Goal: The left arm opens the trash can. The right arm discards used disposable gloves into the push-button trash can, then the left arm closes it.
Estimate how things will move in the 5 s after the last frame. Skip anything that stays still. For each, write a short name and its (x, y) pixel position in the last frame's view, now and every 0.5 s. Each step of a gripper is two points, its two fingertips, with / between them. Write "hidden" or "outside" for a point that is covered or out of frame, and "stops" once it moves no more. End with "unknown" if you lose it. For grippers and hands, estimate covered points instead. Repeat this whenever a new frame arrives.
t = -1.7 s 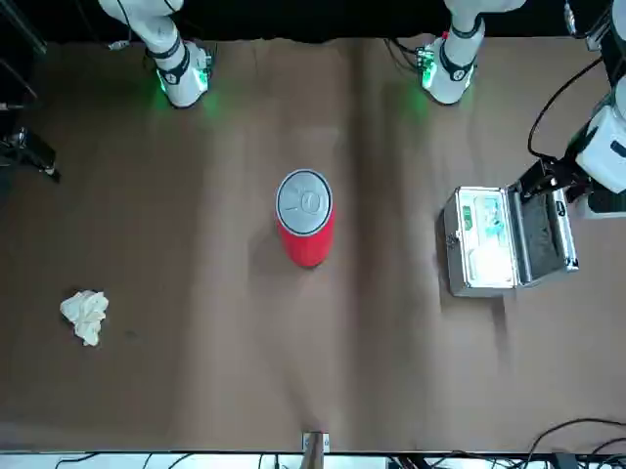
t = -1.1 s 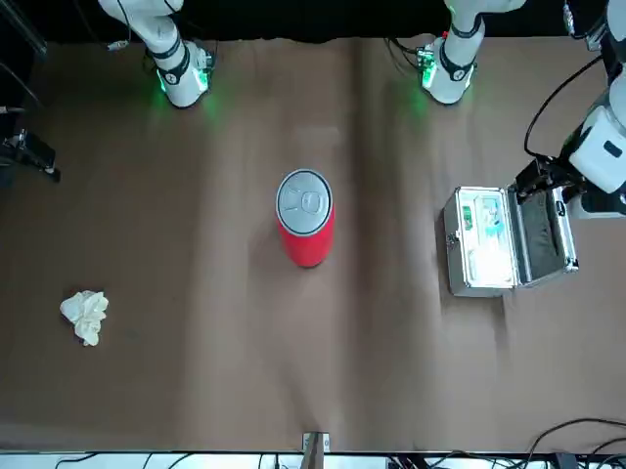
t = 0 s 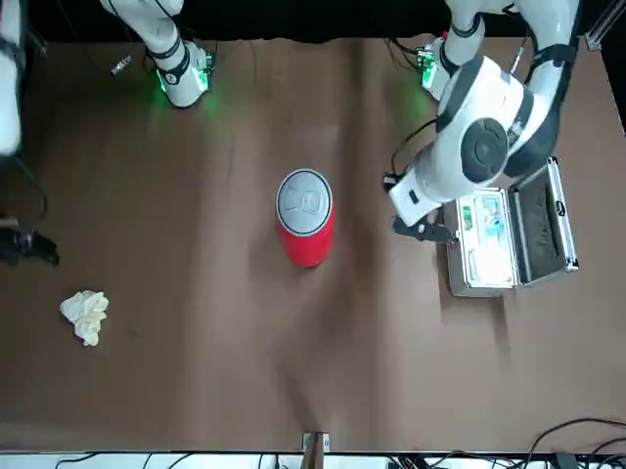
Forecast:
crumpled white disposable gloves: (85, 315) (85, 315) (85, 315) (86, 315) (86, 316) (85, 316) (92, 322) (96, 323) (159, 286) (227, 244) (256, 218)
left gripper: (56, 264)/(57, 258) (77, 296)/(77, 288) (94, 315)/(93, 305) (101, 317)/(100, 307) (100, 318)/(100, 310) (96, 320)/(97, 315) (101, 324)/(103, 319) (106, 323)/(107, 317) (169, 285)/(169, 279) (237, 242)/(236, 236) (266, 218)/(265, 211)
right gripper: (385, 188)/(385, 182) (340, 190)/(341, 185) (315, 196)/(317, 192) (310, 200)/(312, 196) (308, 202)/(310, 198) (309, 204)/(311, 200) (308, 192)/(310, 188) (326, 182)/(328, 178) (371, 187)/(371, 182) (422, 193)/(420, 187) (472, 191)/(470, 185)

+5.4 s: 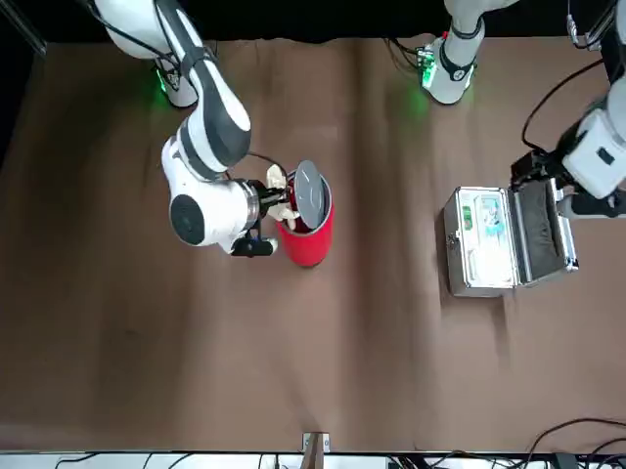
left gripper: (290, 198)/(289, 191) (294, 197)/(293, 191) (296, 203)/(295, 197) (298, 209)/(297, 201) (296, 213)/(295, 201) (290, 216)/(289, 200) (284, 215)/(283, 199) (230, 225)/(229, 213) (158, 238)/(158, 231) (114, 237)/(115, 230) (80, 230)/(82, 224)
right gripper: (513, 189)/(511, 184) (519, 191)/(517, 186) (532, 207)/(530, 202) (524, 205)/(522, 199) (511, 196)/(509, 191) (511, 196)/(509, 191) (511, 196)/(509, 191) (510, 197)/(508, 191) (510, 197)/(508, 191) (468, 172)/(468, 166) (412, 138)/(413, 132)

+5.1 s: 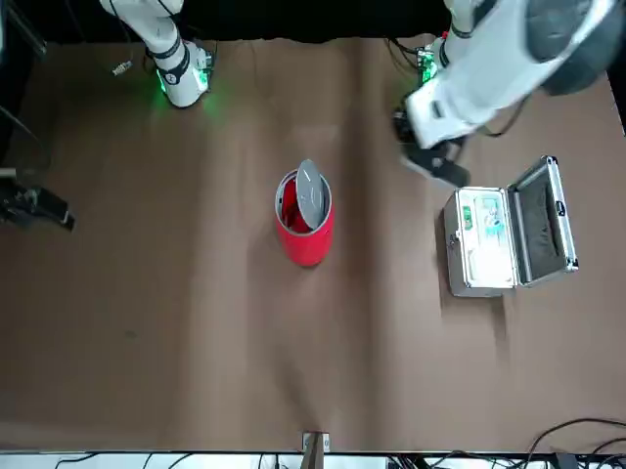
left gripper: (70, 229)/(73, 222) (72, 213)/(75, 207) (74, 200)/(76, 194) (74, 201)/(77, 194) (75, 201)/(78, 194) (76, 201)/(79, 194) stops
right gripper: (397, 129)/(398, 123) (357, 153)/(358, 148) (321, 174)/(323, 171) (317, 178)/(319, 174) (314, 177)/(316, 174) (311, 182)/(313, 178) (308, 186)/(310, 182) stops

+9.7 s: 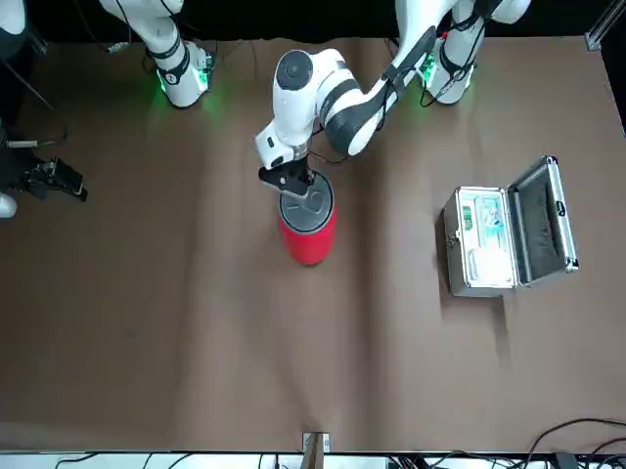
left gripper: (83, 200)/(86, 193) (83, 200)/(86, 193) (83, 200)/(86, 193) (82, 200)/(85, 193) (80, 200)/(83, 193) (76, 201)/(79, 194) (75, 199)/(78, 192) (72, 192)/(75, 185) (66, 190)/(69, 183) (61, 189)/(64, 182) (60, 191)/(63, 185)
right gripper: (307, 185)/(309, 181) (309, 187)/(311, 183) (312, 185)/(314, 181) (316, 179)/(318, 175) (322, 173)/(324, 169) (333, 170)/(335, 166) (353, 173)/(355, 169) (378, 177)/(379, 172) (392, 185)/(393, 180) (411, 188)/(410, 183) (448, 187)/(447, 181)

